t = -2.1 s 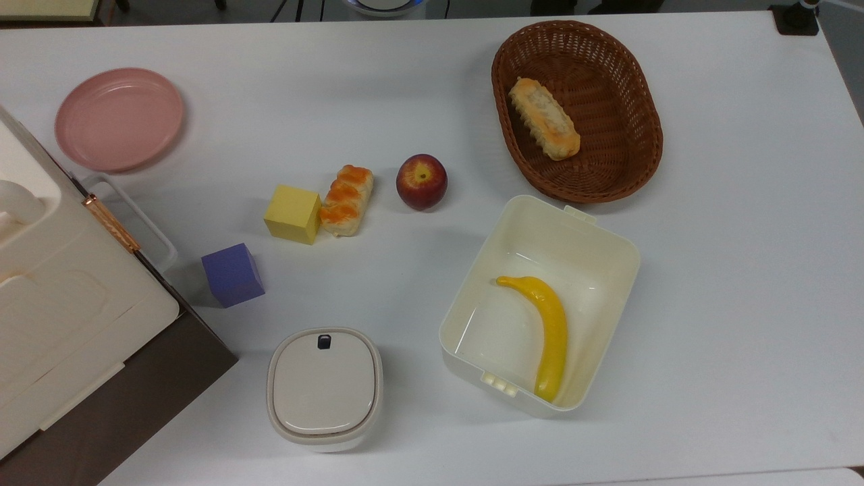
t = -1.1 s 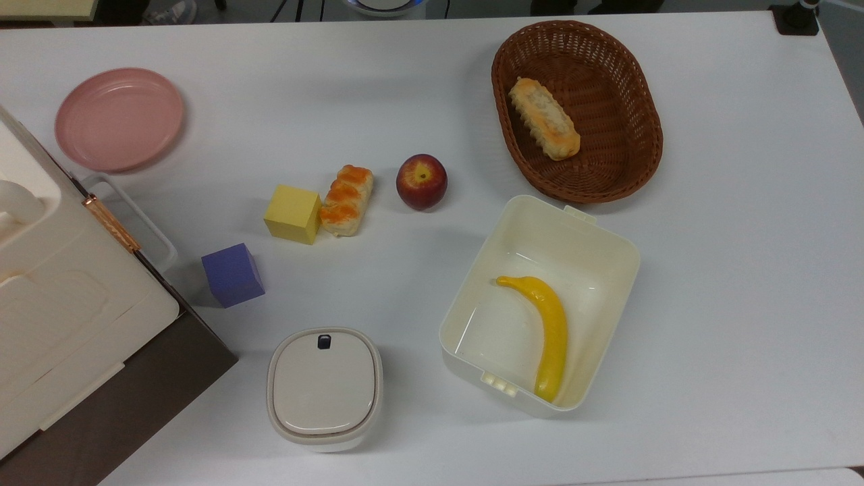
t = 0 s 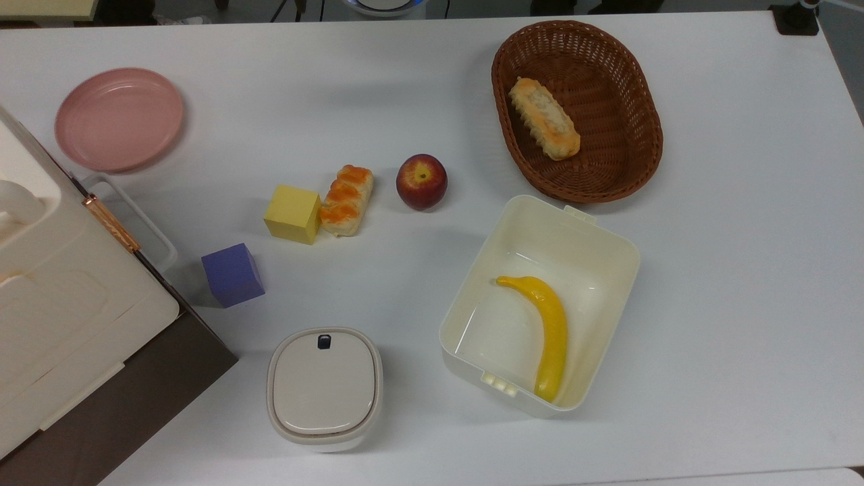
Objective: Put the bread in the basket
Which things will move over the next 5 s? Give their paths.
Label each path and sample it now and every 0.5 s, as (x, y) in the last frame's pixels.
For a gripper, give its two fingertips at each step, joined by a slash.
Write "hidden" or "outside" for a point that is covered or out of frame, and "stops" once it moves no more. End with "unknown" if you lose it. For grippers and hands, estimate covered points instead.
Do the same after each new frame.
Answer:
golden glazed bread roll: (347, 200) (347, 200) (347, 200) (347, 200) (347, 200) (346, 194) (360, 163) (432, 117) (501, 96) (493, 113) (457, 132)
gripper: (228, 4)/(299, 7) (220, 57)/(289, 62) (262, 115)/(325, 124) (313, 162)/(365, 183) (326, 180)/(373, 200) (340, 183)/(362, 192) (346, 149)/(371, 158) (425, 101)/(453, 106) (482, 74)/(518, 78) (484, 73)/(542, 77) (428, 88)/(490, 95)

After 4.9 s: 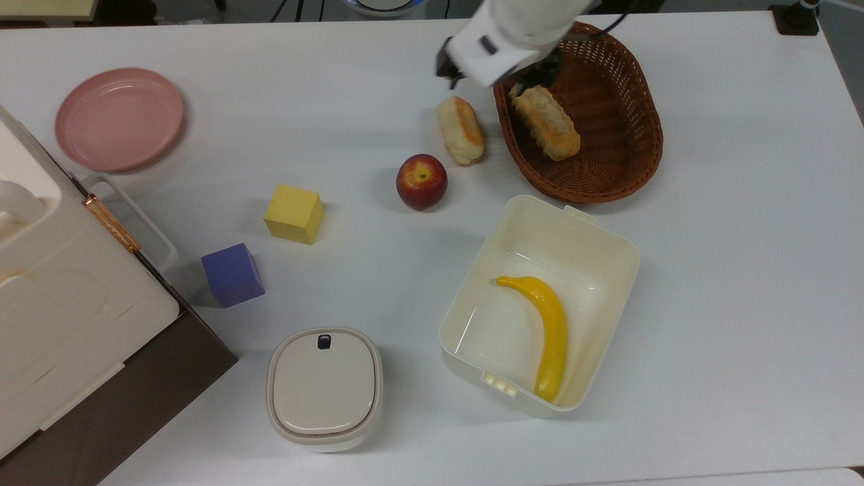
golden glazed bread roll: (460, 131) (451, 135) (451, 135) (451, 135) (451, 135) (450, 137) (431, 122) (474, 102) (535, 112) (540, 147) (540, 147)
gripper: (454, 82)/(515, 88) (398, 96)/(458, 101) (389, 122)/(445, 124) (411, 132)/(465, 132) (428, 133)/(482, 129) (427, 145)/(473, 141) (416, 125)/(439, 125) (465, 105)/(489, 105) (527, 98)/(569, 97) (494, 112)/(553, 113) (391, 124)/(455, 129)

